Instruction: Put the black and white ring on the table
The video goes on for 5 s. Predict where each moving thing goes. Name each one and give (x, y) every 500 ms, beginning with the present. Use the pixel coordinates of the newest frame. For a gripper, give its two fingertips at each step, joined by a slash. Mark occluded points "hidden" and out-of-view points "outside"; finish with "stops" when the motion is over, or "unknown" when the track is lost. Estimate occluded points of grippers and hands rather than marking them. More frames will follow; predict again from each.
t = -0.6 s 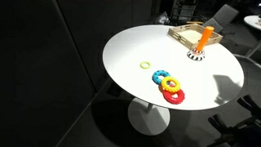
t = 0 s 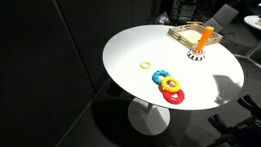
gripper: outside outside outside/(259, 36) (247, 35)/(236, 41) (243, 38)/(230, 43) (241, 39)/(228, 43) (239, 43)/(225, 47) (230, 46)/(217, 50) (219, 49)/(207, 52) (212, 50)/(200, 52) (208, 50)/(196, 52)

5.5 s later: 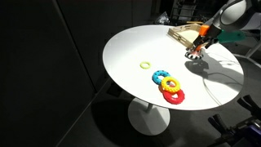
small black and white ring: (195, 50) (196, 50) (196, 50) (195, 49) (195, 46) (194, 43) (198, 36) (194, 38) (179, 52) (172, 51) (172, 51)
gripper: (205, 48)/(194, 49) (205, 50)/(194, 50) (203, 52)/(192, 52) (200, 52)/(190, 53) (198, 51)/(189, 52) (199, 46)/(190, 47) (207, 37)/(196, 38) (212, 27)/(200, 28) (213, 19)/(201, 20) (213, 19)/(202, 20) (217, 24)/(205, 25)

